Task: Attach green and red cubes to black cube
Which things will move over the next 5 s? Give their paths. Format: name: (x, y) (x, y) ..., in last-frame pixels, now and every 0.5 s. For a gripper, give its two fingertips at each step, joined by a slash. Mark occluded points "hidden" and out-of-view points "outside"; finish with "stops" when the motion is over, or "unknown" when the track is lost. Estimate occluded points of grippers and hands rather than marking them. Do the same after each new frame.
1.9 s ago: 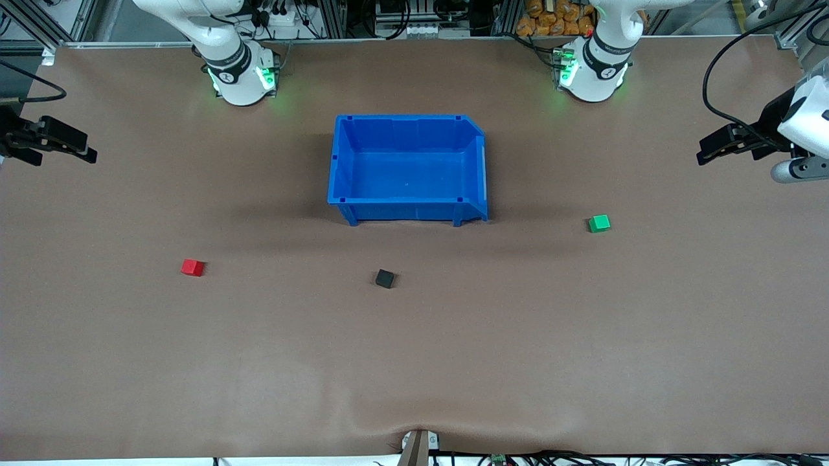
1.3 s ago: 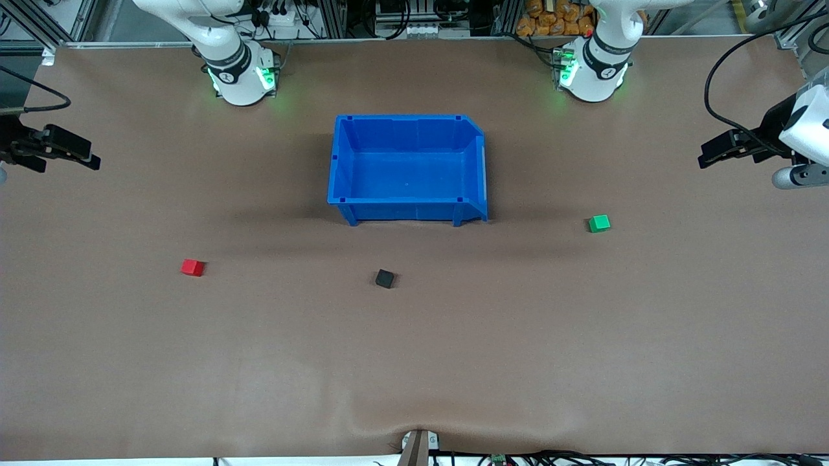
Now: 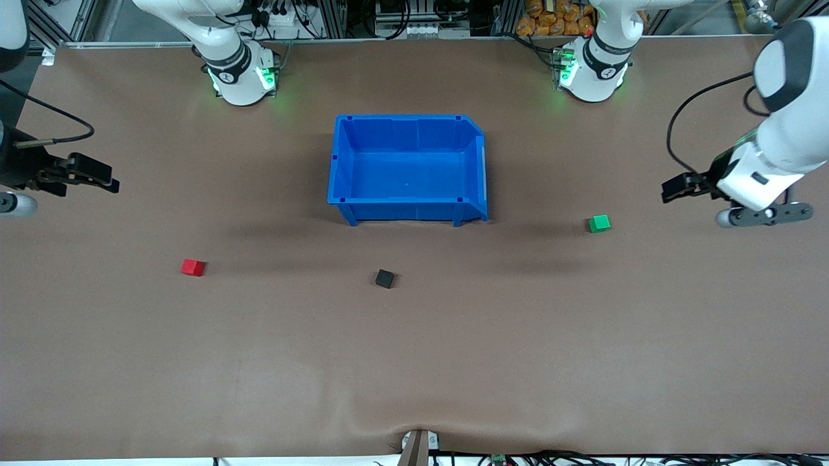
green cube: (598, 223) (598, 223) (598, 223) (598, 223) (598, 223) (598, 223) (598, 223) (585, 231) (573, 241) (557, 251) (526, 266)
robot's left gripper: (670, 201)/(716, 197) (634, 218)/(674, 214) (617, 233)/(653, 226) (600, 239)/(632, 233) (595, 237)/(626, 231) (592, 233)/(616, 229) (596, 232)/(609, 230) (585, 240)/(597, 235) (579, 250)/(591, 243) (559, 262)/(569, 252) (531, 275)/(539, 264)
robot's right gripper: (68, 191)/(116, 188) (87, 207)/(133, 204) (101, 222)/(143, 219) (118, 242)/(159, 240) (119, 270)/(157, 263) (125, 275)/(161, 263) (159, 259)/(191, 263) (174, 260)/(203, 268) (166, 265)/(198, 270) (178, 259)/(210, 263) (181, 254)/(208, 257)

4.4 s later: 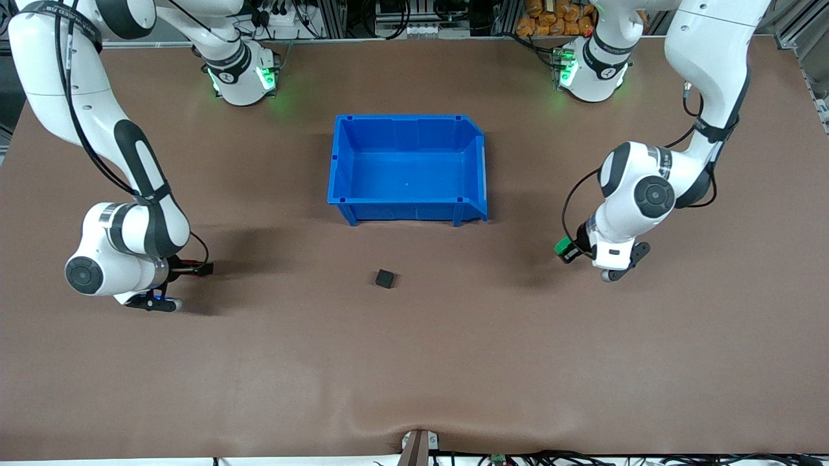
green cube: (565, 247) (535, 263) (499, 274) (470, 275) (450, 279) (433, 283) (415, 285) (406, 283) (403, 282) stops
red cube: (193, 268) (193, 268) (193, 268) (193, 270) (192, 272) (182, 286) (218, 286) (248, 282) (263, 281) (263, 280) (271, 280)
robot's left gripper: (566, 257)/(577, 249) (539, 272)/(547, 261) (504, 284)/(512, 272) (475, 283)/(483, 271) (454, 289)/(462, 278) (437, 292)/(445, 281) (420, 293)/(427, 281) (411, 290)/(418, 278) (409, 291)/(416, 280) stops
robot's right gripper: (177, 259)/(209, 263) (179, 257)/(209, 260) (183, 253)/(204, 256) (181, 258)/(199, 260) (184, 261)/(197, 262) (171, 278)/(186, 275) (208, 282)/(221, 275) (250, 276)/(262, 267) (258, 284)/(268, 272) stops

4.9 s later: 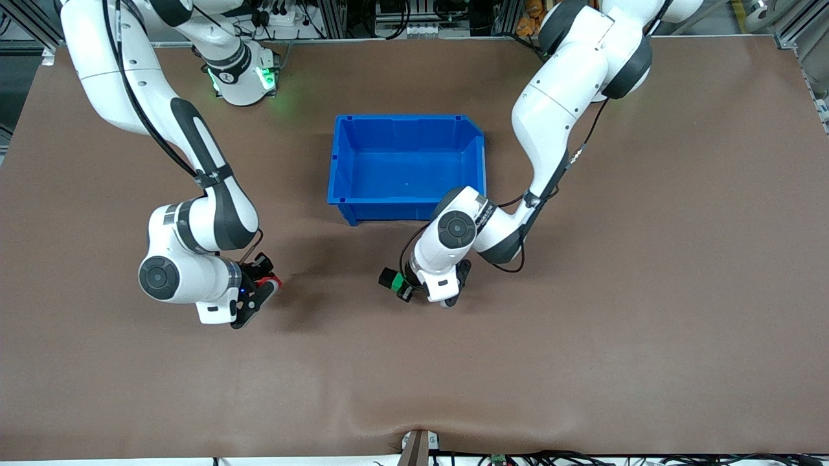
red cube: (267, 280) (305, 285) (339, 285) hidden hidden hidden hidden (382, 289) stops
robot's left gripper: (405, 292)/(411, 280) (410, 297)/(414, 284) (414, 298)/(416, 285) (417, 291)/(418, 277) (417, 291)/(418, 277) (428, 308)/(429, 274) (518, 324)/(525, 282) (599, 310)/(608, 264) (650, 285)/(668, 242) (704, 235)/(738, 204) (699, 222)/(736, 192)
robot's right gripper: (260, 283)/(270, 272) (286, 288)/(294, 275) (333, 292)/(338, 278) (355, 300)/(357, 285) (353, 300)/(355, 286) (355, 299)/(356, 285) (361, 295)/(362, 281) (368, 294)/(369, 280) stops

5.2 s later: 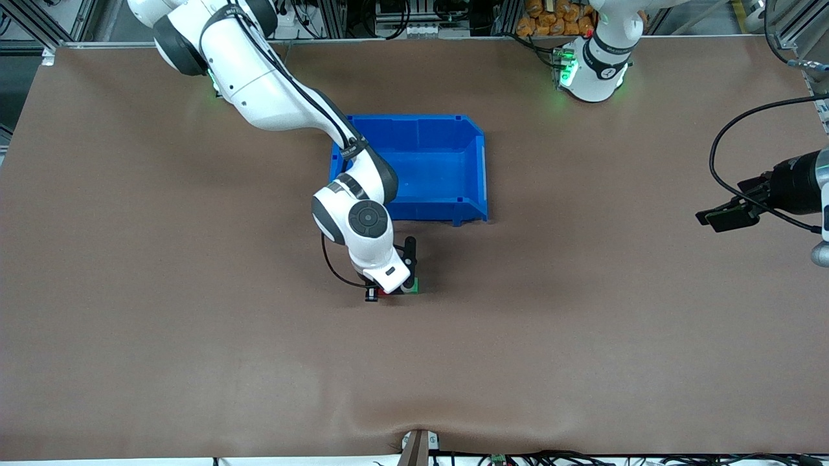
robot's left gripper: (705, 219)/(744, 190) (699, 205)/(743, 183) (699, 183)/(744, 164) (681, 176)/(728, 160) (696, 168)/(748, 161) (718, 164)/(771, 157) (723, 162)/(779, 159) (716, 170)/(772, 168) (712, 175)/(768, 174) stops
robot's right gripper: (373, 293)/(375, 276) (373, 300)/(376, 268) (331, 307)/(346, 275) (190, 321)/(227, 290) (69, 250)/(121, 231) (46, 166)/(100, 163) (51, 154)/(102, 154) stops

